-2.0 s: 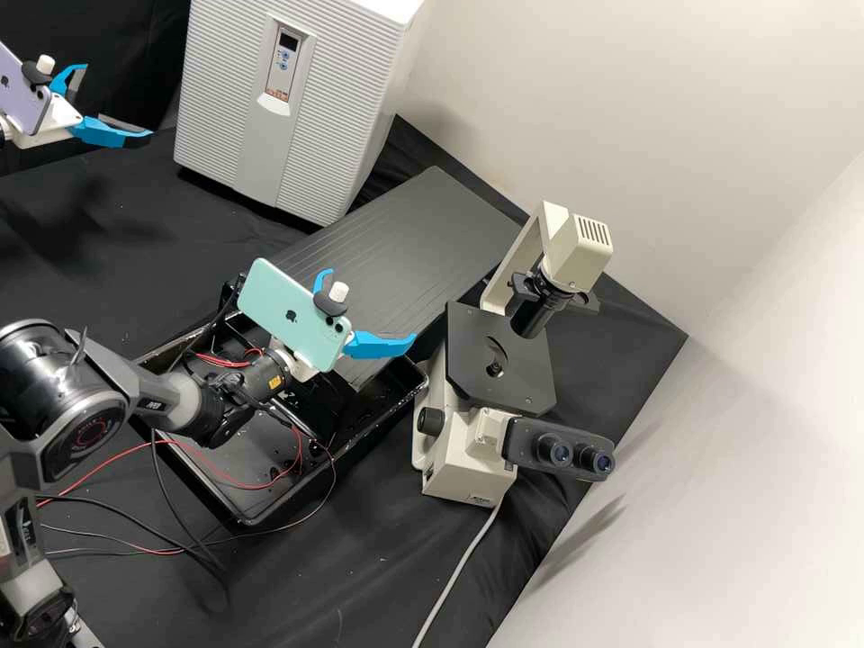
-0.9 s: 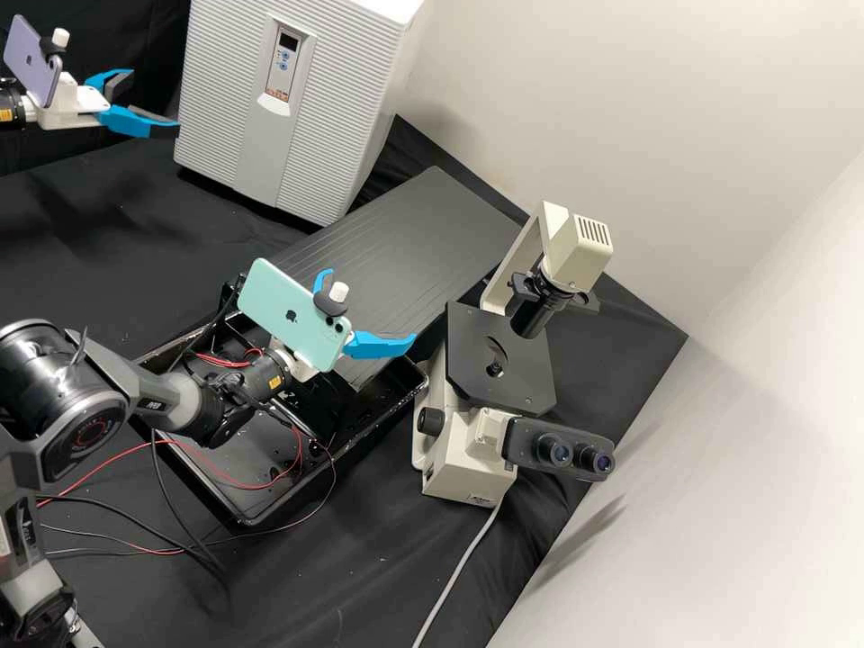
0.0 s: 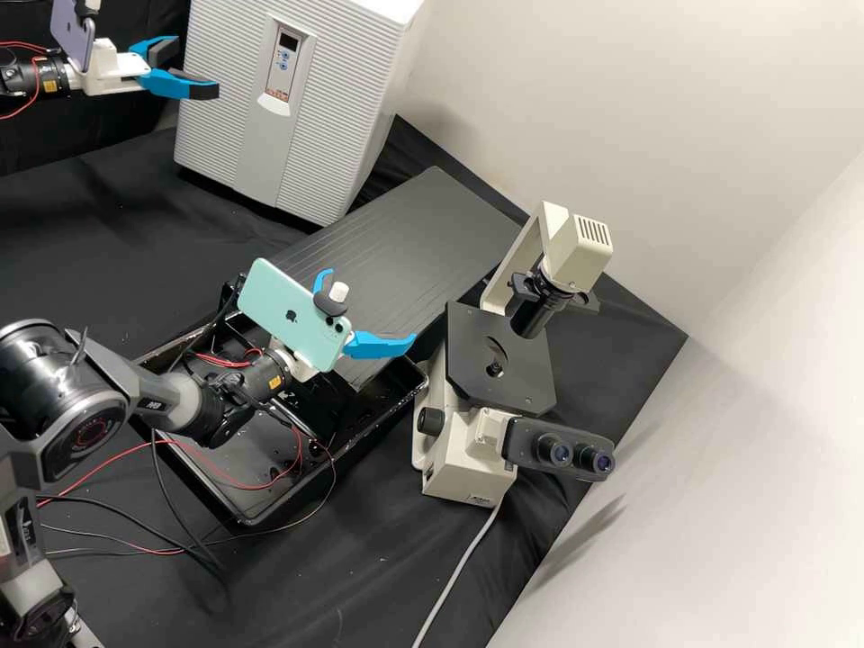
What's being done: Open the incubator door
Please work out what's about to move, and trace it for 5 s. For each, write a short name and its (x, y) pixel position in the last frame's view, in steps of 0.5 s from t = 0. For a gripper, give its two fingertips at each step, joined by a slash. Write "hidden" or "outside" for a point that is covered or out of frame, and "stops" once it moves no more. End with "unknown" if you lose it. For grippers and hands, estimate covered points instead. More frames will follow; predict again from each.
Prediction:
left gripper: (177, 40)/(219, 90) (186, 38)/(228, 81) (186, 38)/(228, 80) (186, 38)/(229, 80) (186, 38)/(229, 80) (188, 36)/(232, 77) (188, 36)/(234, 75) (187, 41)/(237, 81) (186, 46)/(233, 88) (184, 53)/(225, 95) (184, 55)/(221, 97)

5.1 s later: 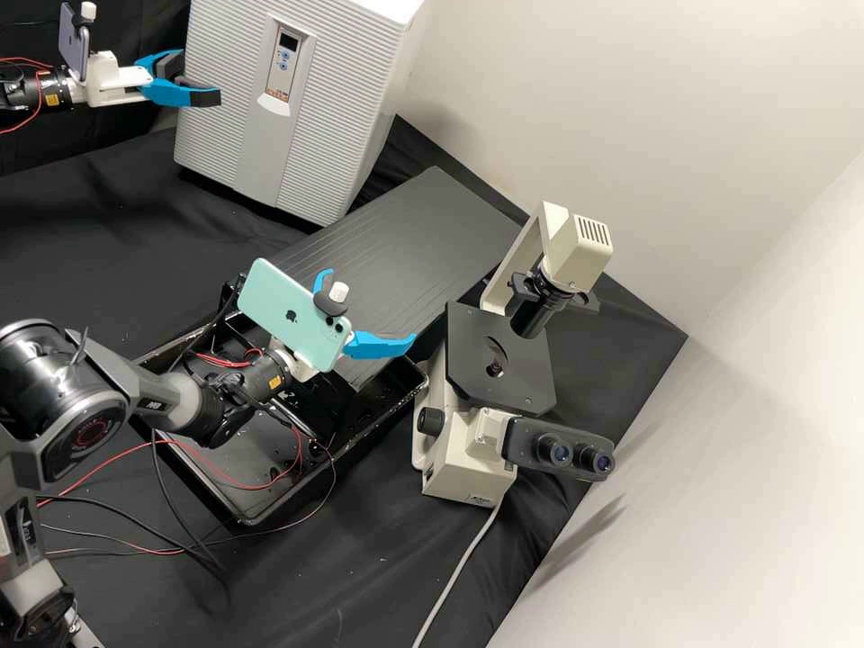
left gripper: (184, 55)/(220, 97) (197, 59)/(219, 107) (193, 56)/(217, 102) (189, 53)/(216, 97) (189, 53)/(215, 98) (136, 27)/(190, 60) (128, 27)/(187, 53) (162, 41)/(208, 73) (179, 34)/(222, 68) (188, 26)/(233, 59) (187, 37)/(237, 67)

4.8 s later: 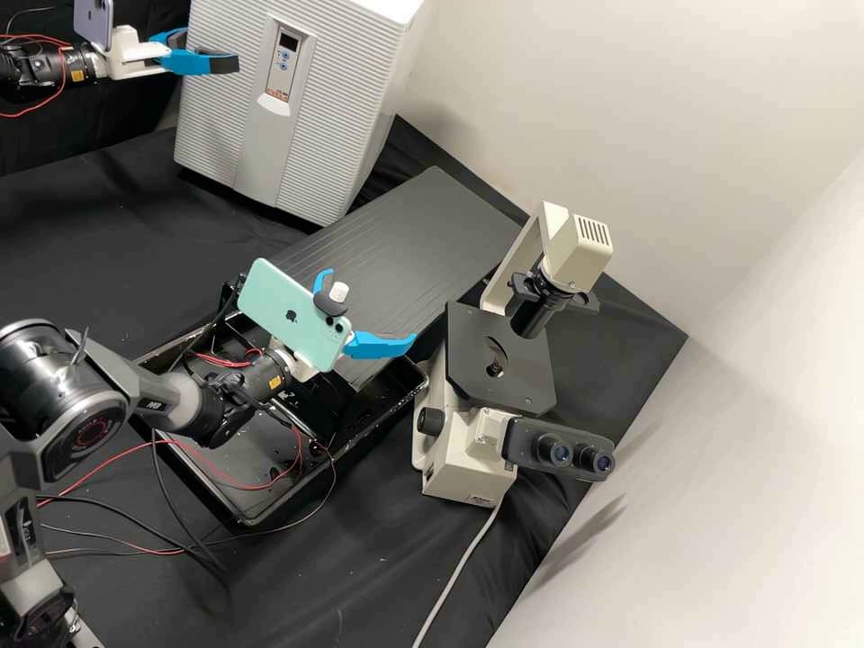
left gripper: (188, 32)/(239, 63) (186, 43)/(234, 73) (185, 50)/(232, 82) (185, 51)/(231, 86) (185, 51)/(229, 90) (185, 51)/(229, 90) (185, 51)/(225, 84) (184, 51)/(219, 76) (182, 54)/(208, 74) (207, 87)/(219, 104) (187, 75)/(199, 93)

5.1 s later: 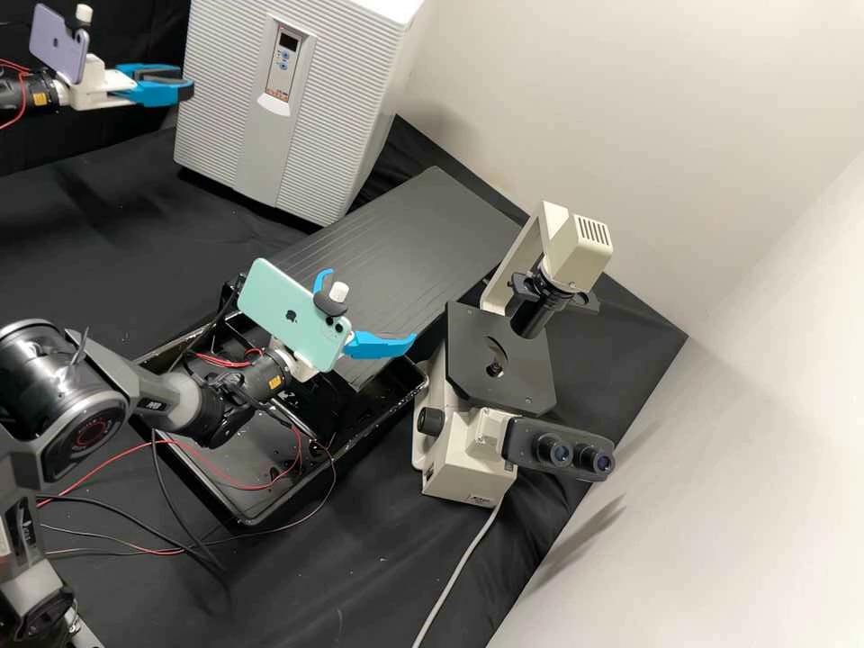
left gripper: (181, 70)/(193, 89) (149, 38)/(179, 65) (169, 34)/(208, 72) (171, 40)/(220, 81) (184, 50)/(231, 88) (184, 50)/(231, 88) (184, 50)/(231, 88) (185, 49)/(228, 84) (185, 47)/(224, 76) (185, 47)/(217, 70) (185, 46)/(210, 65)

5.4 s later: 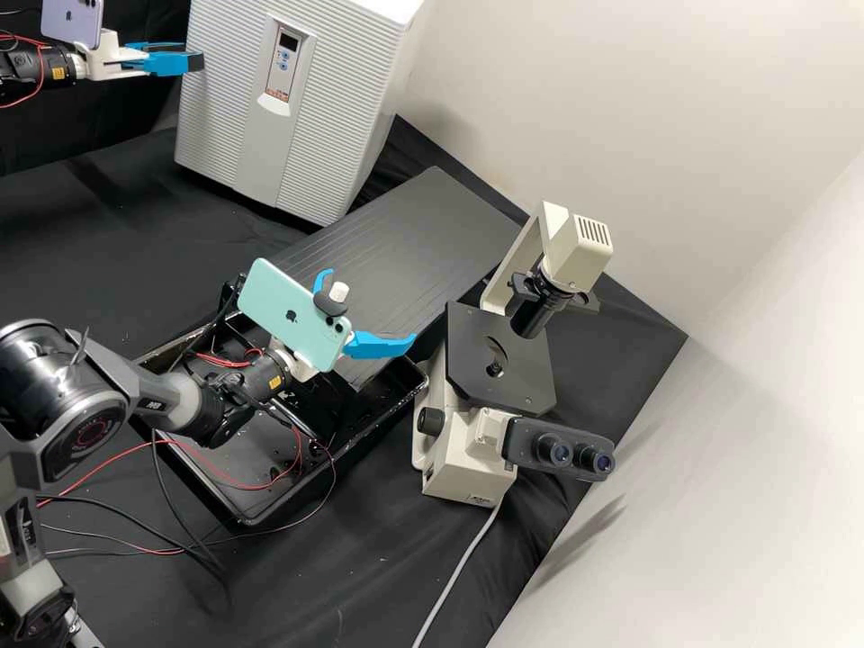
left gripper: (185, 46)/(204, 61) (190, 47)/(207, 63) (196, 49)/(209, 65) (201, 50)/(212, 68) (163, 38)/(182, 62) (154, 34)/(185, 69) (171, 31)/(212, 81) (180, 43)/(229, 101) (177, 35)/(227, 93) (184, 32)/(231, 84) (185, 34)/(235, 84)

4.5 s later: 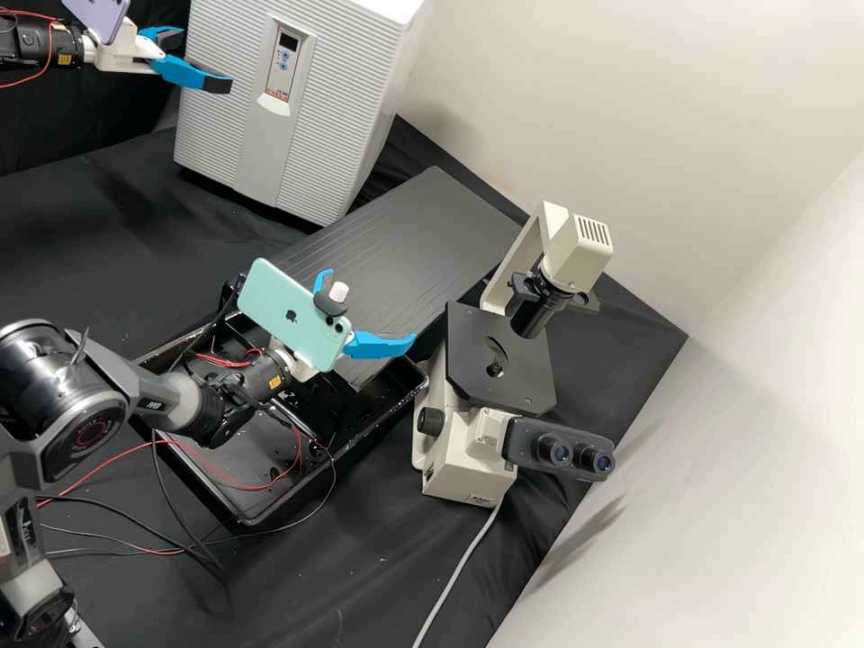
left gripper: (184, 32)/(231, 84) (185, 34)/(235, 84) (187, 35)/(239, 84) (188, 35)/(241, 84) (188, 35)/(242, 84) (188, 35)/(242, 84) (188, 34)/(237, 78) (188, 33)/(231, 72) (193, 36)/(229, 70) (219, 53)/(238, 82) (213, 54)/(228, 81)

